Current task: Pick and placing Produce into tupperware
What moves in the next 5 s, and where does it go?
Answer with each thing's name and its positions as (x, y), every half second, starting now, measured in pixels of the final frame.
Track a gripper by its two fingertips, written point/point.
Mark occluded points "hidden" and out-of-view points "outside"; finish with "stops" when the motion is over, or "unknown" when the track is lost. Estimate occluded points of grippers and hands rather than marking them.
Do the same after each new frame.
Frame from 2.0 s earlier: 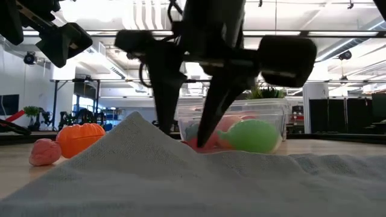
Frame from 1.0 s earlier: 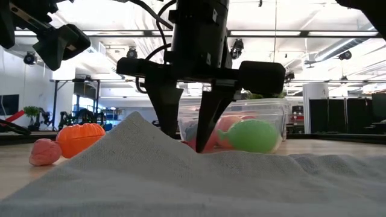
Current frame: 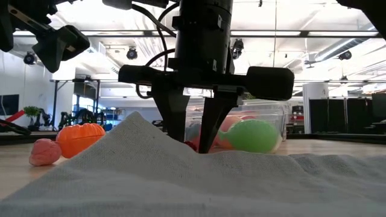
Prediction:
small red toy fruit: (188, 149) (188, 149) (207, 85) (217, 69) (222, 84) hidden hidden hidden hidden hidden hidden
robot's left gripper: (52, 68)/(8, 48) (53, 68)/(9, 48) (53, 68)/(10, 48) (56, 65)/(13, 44) (55, 64)/(14, 42) (60, 66)/(25, 44) (81, 63)/(56, 43) (104, 89)/(78, 85) (106, 122)/(84, 120) (134, 83)/(123, 75) (133, 80)/(125, 70)
robot's right gripper: (182, 152)/(202, 157) (185, 154)/(195, 156) (177, 103)/(187, 106) (222, 71)/(231, 72) (232, 102)/(238, 101) (212, 87)/(230, 87) (212, 37)/(234, 42) (236, 5)/(255, 15) outside outside/(250, 7) (279, 5)/(280, 25)

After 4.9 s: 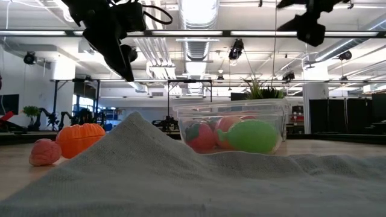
robot's left gripper: (132, 80)/(125, 70) (136, 86)/(128, 78) (137, 87)/(130, 80) (135, 89)/(129, 82) (134, 90)/(123, 86) (126, 122)/(106, 123) (121, 138)/(104, 140) (121, 142)/(107, 145) (121, 148)/(107, 151) (115, 149)/(109, 150) (148, 110)/(145, 111)
robot's right gripper: (276, 12)/(277, 32) outside/(285, 14) (297, 4)/(290, 27) (318, 6)/(305, 29) stops

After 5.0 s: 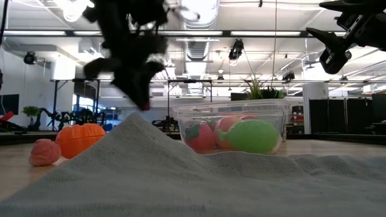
small purple toy fruit: (145, 105) (211, 68) (209, 124) stops
dark red toy fruit: hidden hidden hidden hidden hidden hidden hidden hidden (229, 61) (234, 95) (237, 115)
robot's left gripper: (148, 110)/(145, 111) (215, 71)/(213, 71) (212, 94)/(209, 95) (146, 117)/(128, 118) (145, 134)/(126, 139) (141, 144)/(127, 148) (136, 146)/(132, 148) (161, 124)/(160, 125) (229, 66)/(228, 66) (209, 70)/(207, 76) (99, 101)/(102, 102)

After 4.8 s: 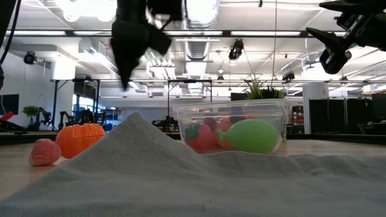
dark red toy fruit: (237, 115) (237, 115) (237, 115) (237, 115) (237, 115) (237, 115) (237, 116) (237, 117) (236, 119) (234, 121) (233, 122)
robot's left gripper: (127, 92)/(127, 90) (84, 109)/(94, 111) (58, 105)/(84, 106) (51, 128)/(79, 131) (52, 150)/(76, 151) (56, 155)/(66, 156) (70, 145)/(72, 145) (212, 68)/(213, 66) (204, 84)/(219, 74) (91, 78)/(113, 77) (77, 107)/(103, 108)

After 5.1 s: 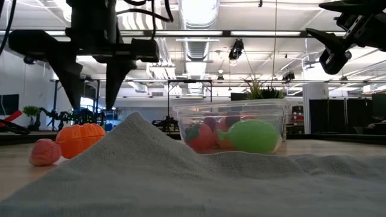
dark green toy vegetable: hidden hidden hidden hidden hidden (131, 115) (188, 76) (228, 76) (232, 111) (241, 113) (241, 113)
robot's left gripper: (80, 111)/(108, 111) (78, 130)/(107, 129) (78, 141)/(107, 139) (82, 154)/(112, 151) (77, 157)/(106, 154) (92, 152)/(110, 150) (214, 54)/(225, 44) (219, 73)/(230, 64) (217, 79)/(235, 62) (139, 93)/(155, 70) (77, 107)/(114, 101)

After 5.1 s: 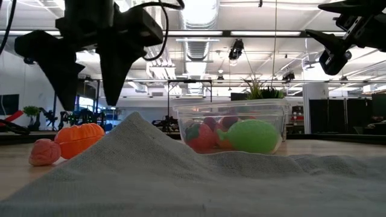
orange toy pumpkin: (80, 141) (78, 142) (78, 140) (78, 140) (78, 140) (133, 127) (189, 114) (213, 110) (216, 111) stops
robot's left gripper: (73, 112)/(111, 106) (64, 136)/(101, 137) (58, 155)/(97, 155) (59, 154)/(97, 155) (64, 154)/(94, 154) (165, 99)/(186, 91) (202, 91)/(221, 82) (147, 94)/(157, 74) (41, 112)/(99, 102) (1, 139)/(65, 137) (2, 144)/(56, 143)

